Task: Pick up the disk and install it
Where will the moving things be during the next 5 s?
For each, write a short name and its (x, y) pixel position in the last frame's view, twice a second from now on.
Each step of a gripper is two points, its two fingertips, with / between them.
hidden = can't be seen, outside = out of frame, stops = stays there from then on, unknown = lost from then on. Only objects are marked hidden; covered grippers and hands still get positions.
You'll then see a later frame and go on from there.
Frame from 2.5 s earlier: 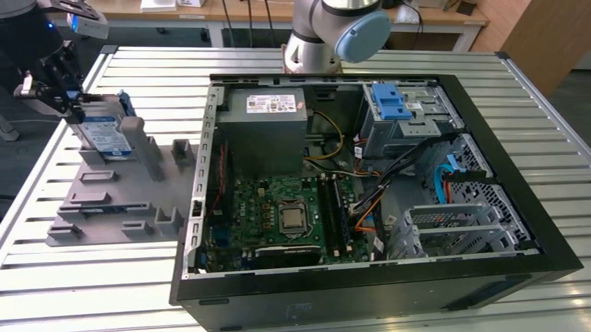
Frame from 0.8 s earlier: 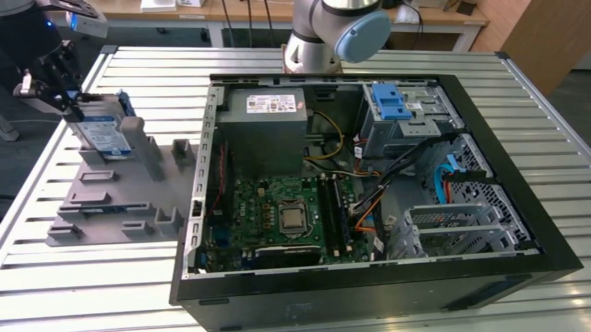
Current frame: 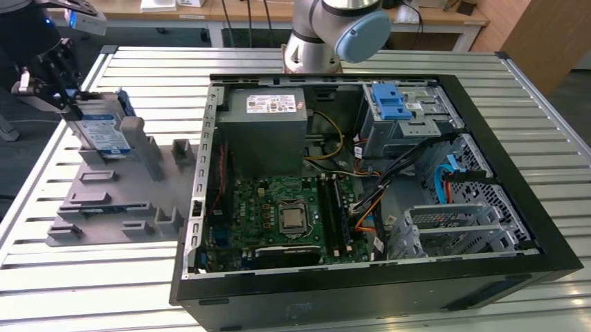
hard disk in blue caddy: (103, 124) (103, 123) (102, 122) (101, 120) (101, 119) (100, 117) (98, 115) (97, 113) (96, 111) (94, 109) (93, 106)
gripper: (84, 112)/(79, 123) (84, 111)/(78, 122) (83, 110)/(77, 121) (82, 109)/(76, 120) (81, 107)/(75, 118) (79, 105)/(73, 116) (78, 103)/(72, 114) (77, 100)/(70, 111) (75, 98)/(69, 109) (72, 94)/(66, 105) (70, 91)/(64, 102)

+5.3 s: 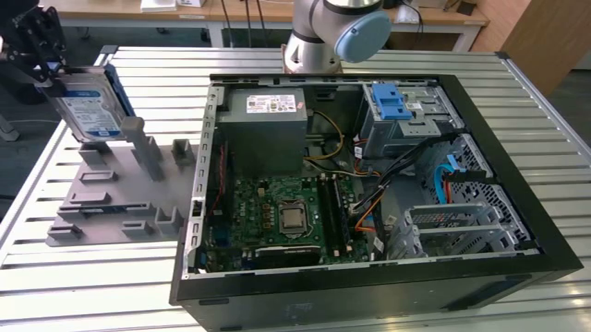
hard disk in blue caddy: (91, 104) (90, 102) (88, 100) (87, 98) (86, 96) (85, 94) (83, 91) (82, 88) (80, 85) (79, 81) (77, 78)
gripper: (69, 89)/(62, 100) (68, 87)/(61, 98) (66, 84)/(59, 96) (64, 82)/(57, 93) (63, 79)/(56, 91) (61, 77)/(54, 88) (60, 75)/(52, 86) (58, 72)/(50, 83) (55, 68)/(47, 79) (53, 64)/(45, 75) (50, 61)/(42, 72)

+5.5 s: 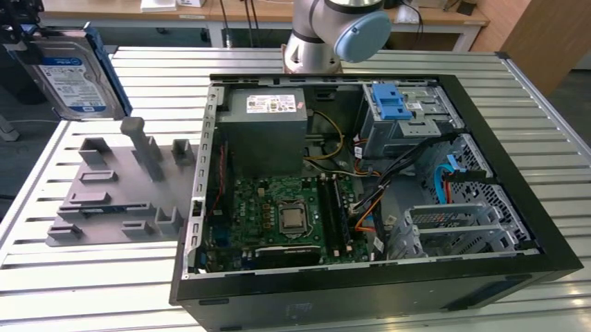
hard disk in blue caddy: (76, 75) (74, 72) (72, 69) (70, 66) (68, 63) (66, 59) (64, 55) (62, 52) (60, 48) (58, 44) (55, 40)
gripper: (48, 57)/(40, 68) (46, 54)/(37, 65) (44, 51)/(35, 62) (42, 48)/(33, 58) (40, 44)/(30, 55) (37, 41)/(28, 51) (35, 37)/(25, 47) (32, 32)/(22, 43) (29, 28)/(19, 39) (26, 23)/(16, 34) (23, 18)/(12, 29)

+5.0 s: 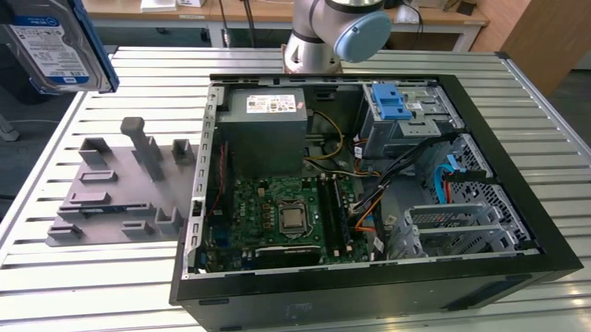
hard disk in blue caddy: (55, 40) (53, 34) (50, 29) (47, 24) (45, 19) (42, 15) stops
gripper: (23, 18)/(12, 29) (19, 13)/(8, 23) (15, 6)/(4, 17) (11, 0)/outside outside outside outside outside outside outside outside

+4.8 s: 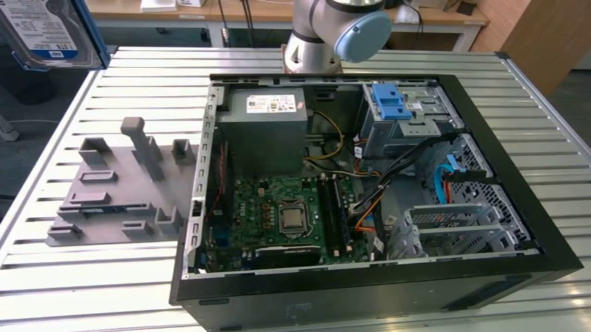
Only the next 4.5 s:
hard disk in blue caddy: (42, 10) (45, 10) (47, 10) (50, 10) (53, 10) (56, 10) (59, 10) (62, 10) (65, 10) (68, 10)

